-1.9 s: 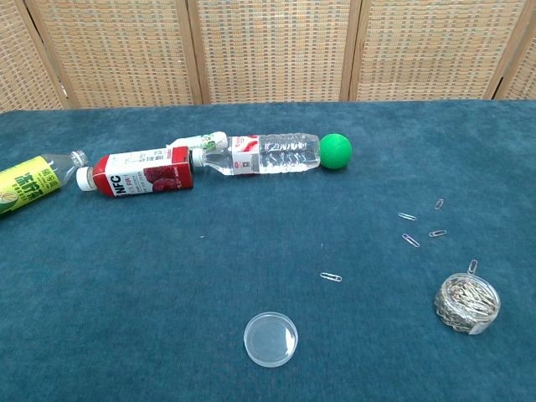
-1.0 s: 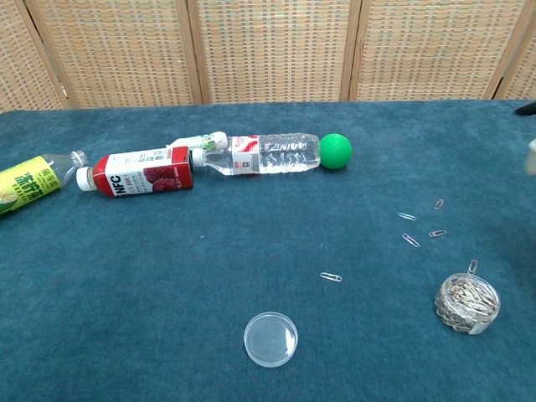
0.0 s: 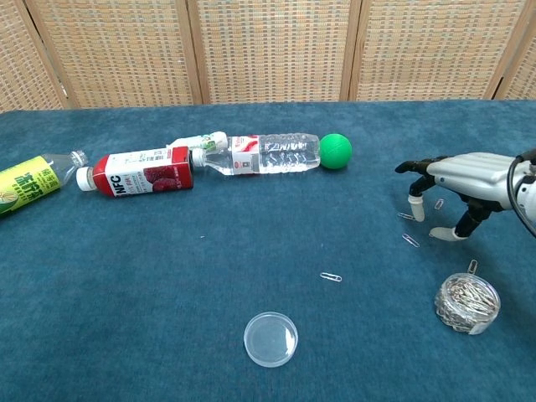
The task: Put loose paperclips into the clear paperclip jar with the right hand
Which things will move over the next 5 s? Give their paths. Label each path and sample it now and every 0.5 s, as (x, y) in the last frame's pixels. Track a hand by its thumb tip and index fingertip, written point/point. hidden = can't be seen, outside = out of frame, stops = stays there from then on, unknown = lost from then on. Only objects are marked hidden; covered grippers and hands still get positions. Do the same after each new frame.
silver paperclip: (437, 234) (437, 234) (437, 234) (437, 233) (439, 209) (455, 255) (463, 280) (464, 292) stops
right robot hand: (430, 232)/(420, 220) (435, 236)/(427, 226) (439, 240)/(433, 231) (435, 237)/(435, 233) (436, 214)/(436, 210) (455, 260)/(452, 256) (464, 284)/(460, 279) (470, 296)/(460, 285) (467, 277)/(450, 263) (475, 257)/(459, 244) (471, 264)/(457, 252)

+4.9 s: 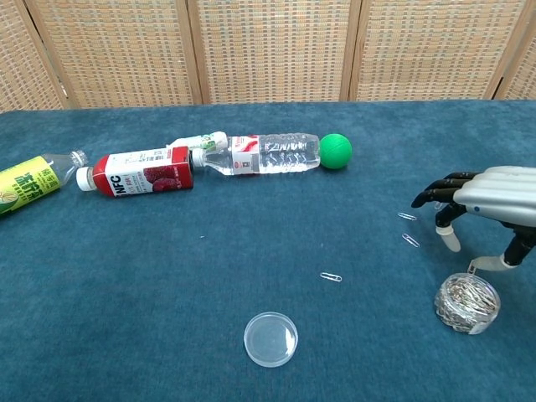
silver paperclip: (472, 267) (472, 267) (474, 261) (481, 261) (482, 261) (482, 261) (482, 262) (475, 259) (463, 247) (460, 237) (465, 249)
right robot hand: (472, 263)/(458, 250) (468, 271)/(453, 260) (469, 267)/(456, 258) (480, 258)/(466, 247) (488, 263)/(474, 253) (486, 267)/(476, 256) (485, 266)/(486, 260) (477, 262)/(477, 255) (461, 250)/(464, 245) (459, 239)/(461, 234) (462, 252)/(465, 246)

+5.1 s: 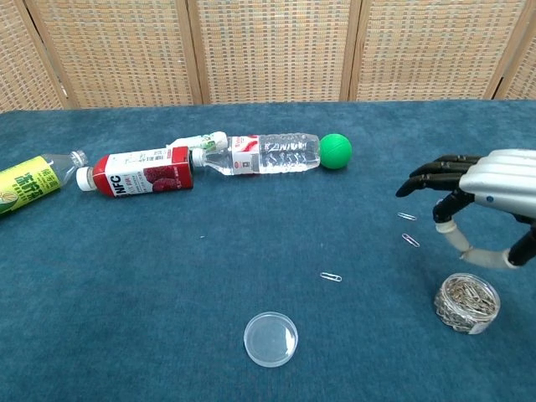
silver paperclip: (466, 252) (462, 283) (465, 291) stops
right robot hand: (463, 255)/(466, 250) (461, 286)/(461, 281) (470, 295)/(456, 276) (466, 274)/(447, 249) (444, 223)/(432, 200) (417, 222)/(411, 201) (402, 215)/(400, 202) (398, 215)/(398, 206) (402, 218)/(403, 210) (405, 215)/(404, 212) (407, 212)/(405, 211)

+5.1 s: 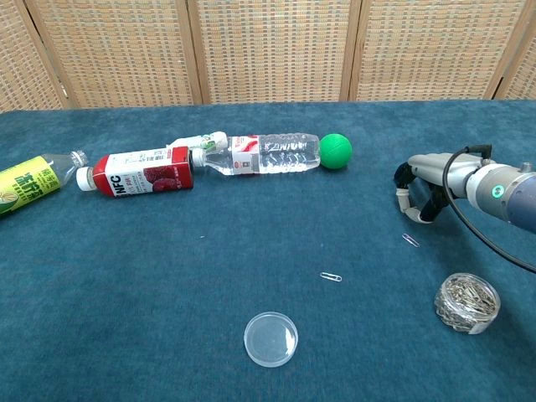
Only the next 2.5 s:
silver paperclip: (409, 209) (415, 192) (448, 245) (464, 281) (456, 287) (463, 294)
right robot hand: (407, 212)/(405, 210) (415, 193)/(413, 193) (448, 247)/(445, 247) (465, 283)/(461, 282) (459, 288)/(455, 287) (467, 297)/(462, 291)

